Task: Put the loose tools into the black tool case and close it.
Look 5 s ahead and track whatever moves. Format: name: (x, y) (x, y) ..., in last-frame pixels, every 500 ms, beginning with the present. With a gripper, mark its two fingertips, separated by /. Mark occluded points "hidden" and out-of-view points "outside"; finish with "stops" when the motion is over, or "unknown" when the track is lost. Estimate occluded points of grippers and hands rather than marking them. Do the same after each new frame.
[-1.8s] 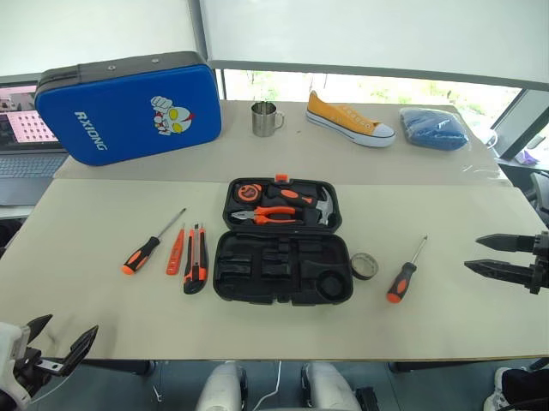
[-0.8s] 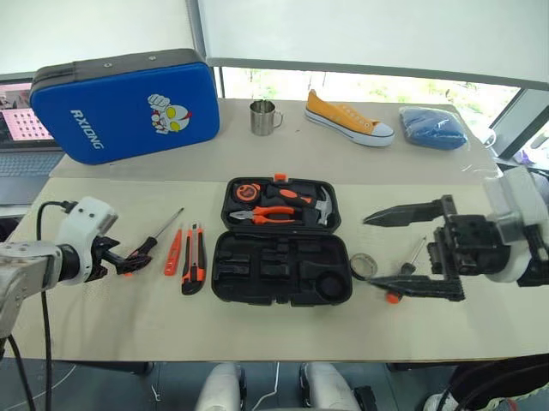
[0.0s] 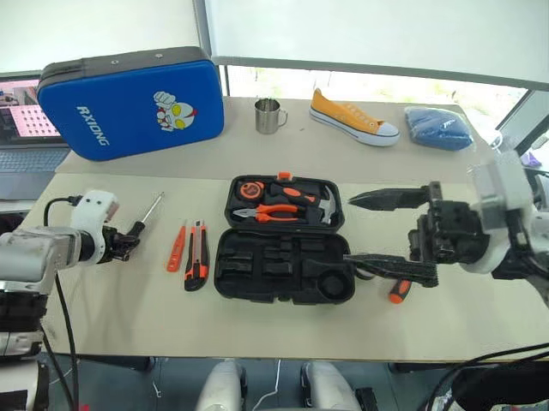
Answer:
black and orange screwdriver: (137, 227) (256, 193) (274, 238) (274, 236) (274, 236) (274, 238) (274, 237) (269, 238) (273, 238) (270, 238) (268, 237)
black and orange screwdriver: (409, 274) (409, 274) (409, 274) (413, 275) (413, 275) (413, 275) (413, 275) (405, 272) (409, 274) (420, 254) (431, 233)
left gripper: (134, 237)/(140, 241) (249, 196)/(244, 206) (262, 235)/(257, 245) (262, 231)/(258, 249) (271, 219)/(268, 227) (277, 235)/(273, 240) (274, 215)/(269, 223) (274, 187)/(267, 234) (283, 193)/(280, 246) (279, 194)/(275, 245) (276, 194)/(271, 245)
right gripper: (347, 201)/(343, 258) (366, 229)/(357, 279) (380, 229)/(359, 274) (383, 222)/(362, 266) (382, 225)/(362, 269) (382, 227)/(361, 270) (401, 239)/(377, 274) (523, 324)/(481, 331) (429, 293)/(394, 295) (437, 270)/(408, 272) (445, 247)/(422, 250)

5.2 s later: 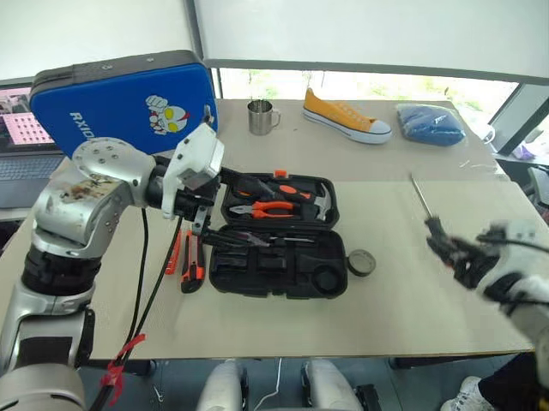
black and orange screwdriver: (435, 225) (311, 234) (304, 246) (299, 251) (300, 251) (297, 251) (295, 251) (295, 252) stops
left gripper: (274, 194)/(269, 245) (228, 229)/(225, 279) (214, 229)/(219, 280) (218, 225)/(223, 276) (220, 223)/(226, 273) (222, 223)/(226, 272) (223, 219)/(229, 266) (110, 267)/(142, 289) (144, 255)/(158, 264) (168, 242)/(173, 248) (175, 241)/(180, 248)
right gripper: (448, 238)/(427, 241) (326, 229)/(320, 246) (319, 237)/(316, 253) (318, 241)/(313, 260) (305, 239)/(302, 244) (294, 246)/(292, 251) (292, 241)/(289, 247) (307, 216)/(312, 253) (305, 224)/(309, 272) (299, 229)/(298, 283) (301, 225)/(296, 276)

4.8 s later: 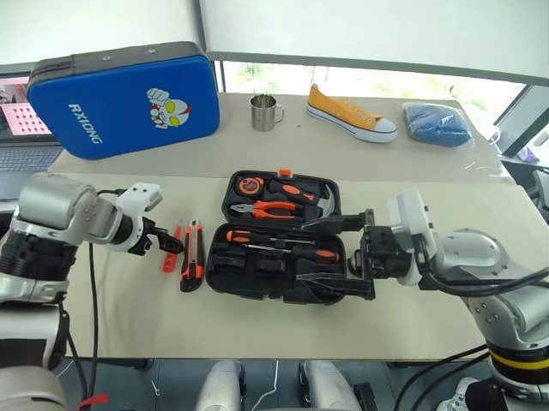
orange voltage tester pen: (172, 249) (167, 243) (185, 222) (267, 239) (250, 253) stops
left gripper: (178, 243)/(184, 249) (169, 239)/(173, 246) (184, 218)/(190, 225) (261, 232)/(260, 244) (248, 248)/(245, 261) (252, 242)/(252, 252) (257, 235)/(259, 242) (259, 236)/(260, 242) (260, 245)/(256, 251) (260, 248)/(256, 253) (239, 251)/(239, 259)
right gripper: (301, 226)/(296, 277) (302, 224)/(295, 274) (317, 242)/(311, 292) (326, 256)/(320, 306) (328, 248)/(315, 297) (331, 249)/(317, 296) (334, 249)/(319, 296) (335, 249)/(321, 295) (337, 252)/(323, 296) (339, 252)/(323, 294) (335, 249)/(320, 291)

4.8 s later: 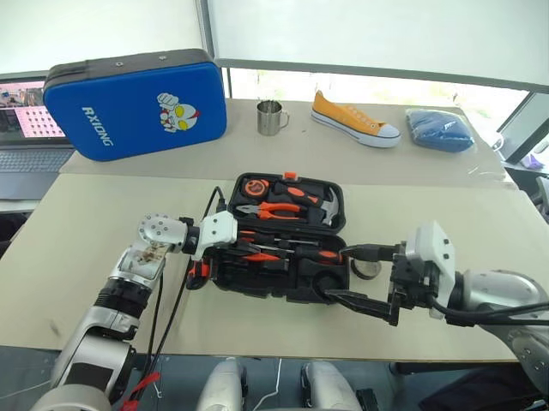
black tool case: (282, 238) (282, 238) (281, 239) (283, 239) (278, 238) (282, 238) (282, 238) (282, 238) (288, 238) (299, 239) (298, 239)
black and orange screwdriver: (270, 238) (270, 239) (269, 239) (270, 239) (265, 239) (270, 239) (270, 239) (270, 239) (275, 239) (286, 241) (284, 241)
black and orange screwdriver: (301, 252) (300, 252) (299, 253) (301, 253) (296, 253) (301, 253) (301, 253) (301, 253) (306, 253) (317, 253) (316, 253)
orange voltage tester pen: (253, 255) (252, 255) (251, 255) (252, 255) (247, 255) (251, 254) (251, 254) (251, 254) (257, 255) (268, 258) (267, 258)
orange and black utility knife: (199, 255) (198, 255) (198, 256) (199, 255) (195, 257) (205, 252) (205, 252) (205, 252) (207, 251) (209, 250) (203, 242)
left gripper: (261, 248)/(256, 253) (207, 254)/(213, 268) (153, 260)/(169, 282) (134, 251)/(157, 270) (193, 239)/(198, 245) (211, 233)/(216, 240) (211, 235)/(216, 242) (212, 236)/(216, 243) (217, 239)/(222, 246) (224, 243)/(228, 251) (210, 234)/(215, 242)
right gripper: (340, 251)/(323, 292) (327, 247)/(315, 290) (314, 242)/(307, 288) (302, 242)/(299, 290) (301, 252)/(296, 299) (305, 254)/(296, 297) (310, 251)/(298, 294) (314, 248)/(300, 290) stops

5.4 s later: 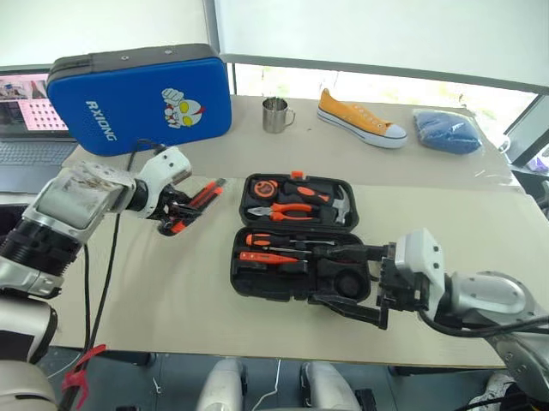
orange and black utility knife: (191, 208) (293, 250) (281, 282) (286, 280) (283, 281) (282, 281) (282, 281) (280, 281) (283, 281) (277, 281) (278, 281)
left gripper: (194, 202)/(201, 213) (290, 239)/(284, 260) (275, 275)/(275, 292) (280, 272)/(280, 289) (278, 271)/(280, 296) (274, 249)/(271, 262) (274, 271)/(270, 277) (269, 280)/(265, 286) (287, 241)/(283, 249) (286, 213)/(282, 256) (288, 220)/(281, 270)
right gripper: (323, 253)/(311, 296) (345, 264)/(332, 309) (342, 267)/(329, 313) (342, 267)/(329, 313) (345, 265)/(331, 310) (352, 263)/(337, 308) (364, 263)/(350, 307) (359, 264)/(346, 307) (381, 266)/(361, 303) (433, 261)/(420, 300) (391, 262)/(390, 295)

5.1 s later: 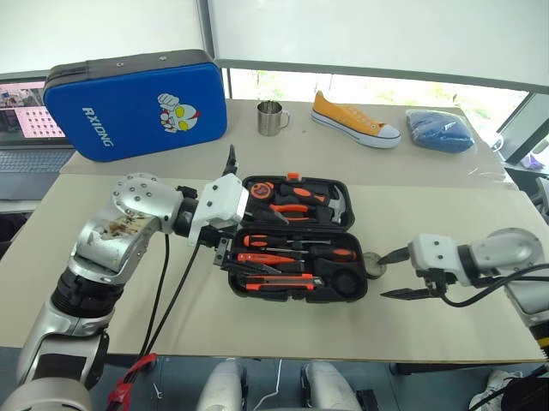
black tool case: (298, 240) (298, 240) (298, 240) (298, 240) (297, 240) (295, 239) (294, 242) (293, 257) (290, 275) stops
black and orange screwdriver: (283, 241) (283, 241) (283, 241) (283, 241) (283, 241) (280, 241) (279, 243) (277, 258) (274, 275) stops
black and orange screwdriver: (314, 253) (314, 253) (314, 253) (314, 253) (314, 253) (312, 252) (311, 255) (311, 271) (311, 290) stops
orange voltage tester pen: (266, 259) (266, 259) (266, 259) (266, 259) (266, 259) (264, 259) (263, 262) (260, 278) (256, 295) stops
orange and black utility knife: (279, 281) (279, 281) (279, 281) (279, 281) (278, 281) (276, 281) (275, 284) (272, 303) (267, 323) stops
roll of black tape: (372, 265) (364, 271) (353, 279) (345, 281) (347, 282) (345, 282) (344, 285) (346, 305) (345, 329) stops
left gripper: (289, 223)/(281, 273) (288, 235)/(278, 283) (286, 250)/(273, 296) (290, 254)/(279, 299) (282, 247)/(273, 289) (236, 229)/(238, 251) (227, 249)/(225, 254) (221, 271)/(219, 278) (208, 280)/(209, 288) (194, 250)/(205, 264) (233, 235)/(235, 239)
right gripper: (377, 262)/(380, 295) (367, 275)/(366, 293) (355, 285)/(352, 297) (344, 286)/(340, 298) (346, 273)/(347, 290) (368, 238)/(363, 249) (359, 249)/(359, 254) (363, 276)/(364, 283) (370, 289)/(369, 299) (382, 254)/(374, 270) (358, 234)/(350, 242)

